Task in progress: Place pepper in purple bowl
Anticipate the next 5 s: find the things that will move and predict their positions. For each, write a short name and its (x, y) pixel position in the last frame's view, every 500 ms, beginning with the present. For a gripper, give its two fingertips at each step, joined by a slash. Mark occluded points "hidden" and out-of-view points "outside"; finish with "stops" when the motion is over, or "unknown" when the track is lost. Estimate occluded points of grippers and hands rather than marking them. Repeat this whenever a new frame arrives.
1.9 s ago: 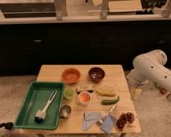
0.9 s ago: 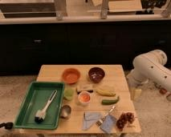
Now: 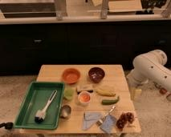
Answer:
robot's right gripper: (133, 99)/(128, 80) (133, 99)/(128, 80) (133, 99)/(128, 80) (133, 99)/(128, 80) (128, 104)/(122, 84) (123, 106)/(117, 86) (119, 109)/(112, 89) (113, 111)/(107, 91) (111, 112)/(106, 93) (110, 112)/(106, 93) (111, 112)/(107, 94)

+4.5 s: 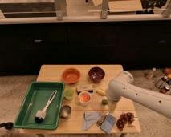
green pepper: (110, 102) (110, 102) (110, 102) (111, 102) (111, 102) (111, 103) (111, 103) (111, 104) (111, 104) (111, 102) (109, 98)
robot's right gripper: (110, 112)/(106, 93) (111, 112)/(107, 94) (111, 113)/(107, 95) (113, 114)/(107, 96) (115, 114)/(107, 97) (117, 113)/(107, 97) (117, 114)/(107, 98) (116, 112)/(109, 102) (115, 110)/(110, 103) (113, 106)/(112, 105) (114, 105)/(114, 104)

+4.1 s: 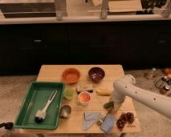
green pepper: (111, 104) (110, 101) (109, 97) (108, 94) (107, 91) (106, 87) (105, 84) (104, 81) (103, 77) (102, 74) (100, 70)
robot's right gripper: (115, 109)/(111, 104) (113, 106)/(112, 105) (115, 105)/(114, 104) (114, 101)/(114, 100) (112, 95)/(111, 94) (109, 90)/(108, 89) (107, 87)/(106, 86) (105, 83)/(104, 82) (103, 79)/(102, 78) (103, 76)/(102, 75) (101, 73)/(101, 72)

